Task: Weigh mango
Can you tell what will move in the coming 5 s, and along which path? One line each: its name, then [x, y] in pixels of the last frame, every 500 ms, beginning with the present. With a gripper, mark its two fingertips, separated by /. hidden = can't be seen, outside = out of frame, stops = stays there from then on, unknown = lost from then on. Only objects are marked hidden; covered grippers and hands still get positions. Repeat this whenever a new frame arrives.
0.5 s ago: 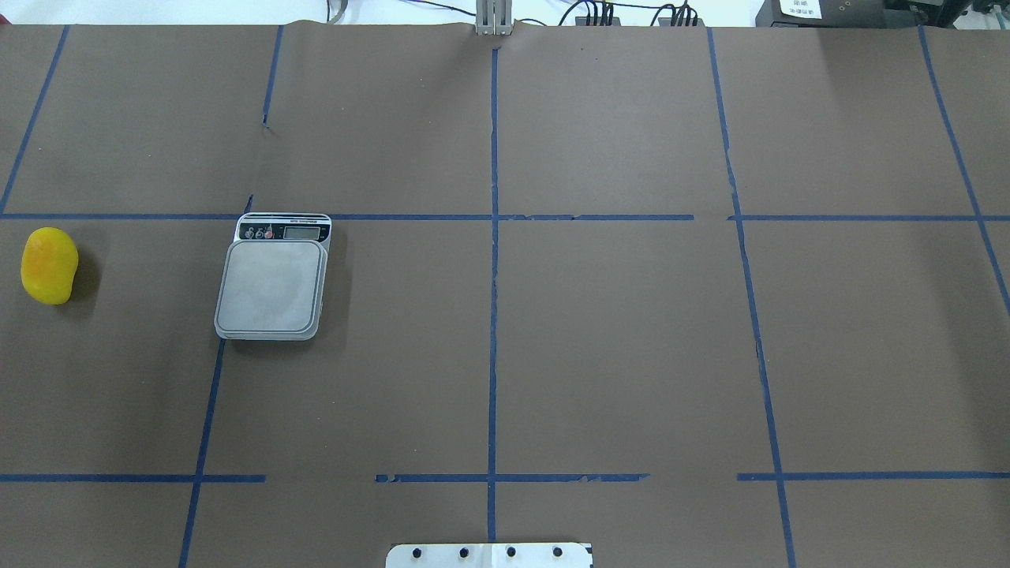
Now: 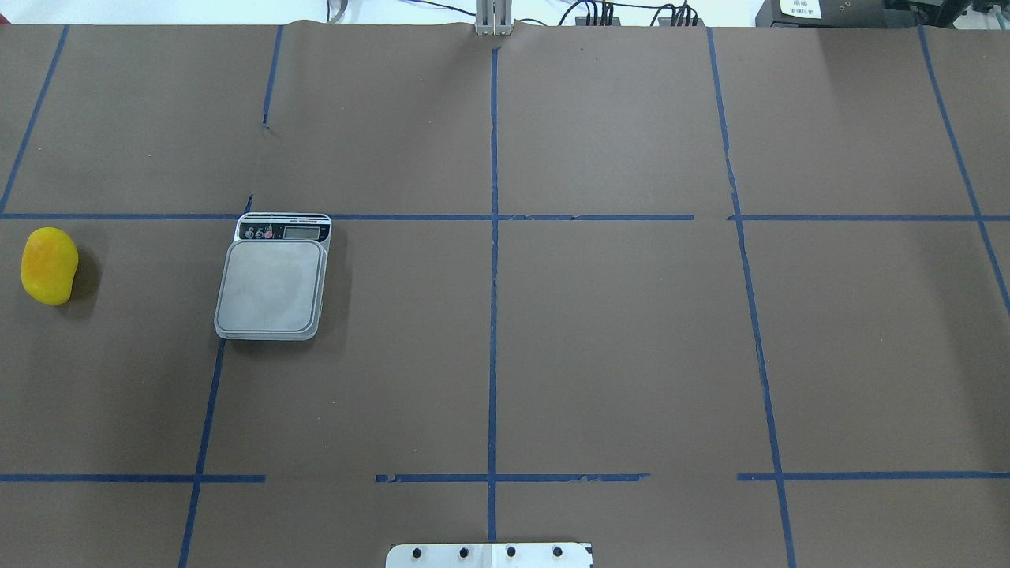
yellow mango: [49, 265] [49, 265] [49, 265] [49, 265] [49, 265] [59, 254] [138, 249] [247, 253] [254, 259] [260, 264] [265, 268]
black gripper: outside outside [22, 230]/[6, 221] [49, 240]/[32, 229] [70, 251]/[27, 248] [84, 246]/[32, 244] [163, 240]/[113, 237] [258, 239]/[211, 236] [189, 215]/[153, 209] [121, 191]/[95, 182] [65, 172]/[47, 159]

